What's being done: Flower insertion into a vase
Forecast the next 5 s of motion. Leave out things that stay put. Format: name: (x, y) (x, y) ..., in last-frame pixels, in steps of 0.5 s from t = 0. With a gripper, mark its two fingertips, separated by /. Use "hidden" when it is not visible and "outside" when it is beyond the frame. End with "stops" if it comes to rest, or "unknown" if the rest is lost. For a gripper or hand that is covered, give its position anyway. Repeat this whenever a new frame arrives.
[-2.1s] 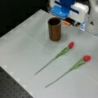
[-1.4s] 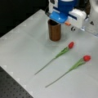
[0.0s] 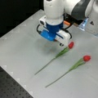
red tulip with narrow bloom: (56, 57) (56, 57) (56, 57) (56, 57) (56, 57) (56, 57) (55, 57) (56, 53) (57, 45) (59, 39) (60, 33)
gripper: (51, 39)/(61, 45) (50, 43)/(60, 50) (50, 51)/(59, 57) (48, 55)/(57, 61) (48, 57)/(57, 63) (51, 59)/(54, 61) (52, 60)/(53, 60) (53, 55)/(54, 56) (55, 48)/(55, 48) (54, 42)/(55, 42) (56, 36)/(56, 36)

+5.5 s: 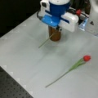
red tulip with narrow bloom: (61, 28) (63, 20) (66, 13) (67, 7) (66, 3) (65, 0) (65, 0) (67, 0) (68, 2) (67, 2) (66, 3)
gripper: (58, 30)/(59, 30) (61, 26)/(62, 27) (62, 19)/(63, 19) (65, 9)/(65, 10) (63, 4)/(63, 4) (62, 2)/(62, 2) (63, 1)/(64, 1) (65, 2)/(65, 2) (66, 3)/(66, 3) (66, 3)/(66, 3) (68, 2)/(68, 2)

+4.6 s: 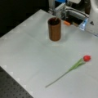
red tulip with narrow bloom: (67, 2) (66, 4) (63, 6) (62, 6) (61, 8) (61, 11) (60, 13) (60, 15) (60, 15) stops
gripper: (67, 2)/(67, 3) (67, 3)/(68, 3) (63, 5)/(64, 5) (63, 4)/(63, 4) (62, 6)/(62, 6) (58, 12)/(59, 12) (57, 16)/(57, 16) (55, 18)/(58, 19) (51, 17)/(61, 21) (51, 19)/(62, 24) (53, 27)/(65, 32)

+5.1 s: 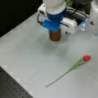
gripper: (55, 27)/(67, 33) (63, 36)/(75, 43) (67, 44)/(79, 52) (66, 51)/(77, 59) (66, 56)/(77, 64) (66, 62)/(77, 69) (65, 62)/(75, 70) (63, 66)/(73, 74) (62, 67)/(72, 74) (64, 68)/(74, 76) (64, 68)/(74, 76)

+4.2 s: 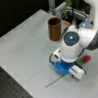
red tulip with round bloom: (70, 70) (70, 70) (70, 70) (70, 72) (69, 71) (71, 63) (72, 51) (70, 40) (68, 29) (67, 17) (67, 8)
gripper: (62, 67)/(73, 75) (64, 68)/(74, 76) (65, 69)/(73, 76) (67, 71)/(70, 74) (69, 71)/(69, 72) (70, 63)/(71, 64) (72, 51)/(72, 51) (69, 40)/(70, 41) (68, 31)/(69, 31) (66, 18)/(67, 18) (66, 10)/(66, 10)

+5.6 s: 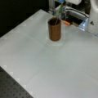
red tulip with narrow bloom: (59, 14) (57, 13) stops
red tulip with round bloom: (65, 3) (64, 1) (64, 1) (67, 2) (66, 3) (65, 3) (65, 5) (64, 6) (63, 7) (63, 8) (62, 8)
gripper: (65, 5)/(65, 5) (62, 2)/(63, 2) (64, 1)/(64, 1) (66, 1)/(67, 1) (66, 3)/(66, 3) (66, 1)/(67, 1) (66, 1)/(67, 1) (66, 2)/(66, 2) (65, 2)/(66, 2) (65, 2)/(66, 2) (63, 4)/(64, 5)

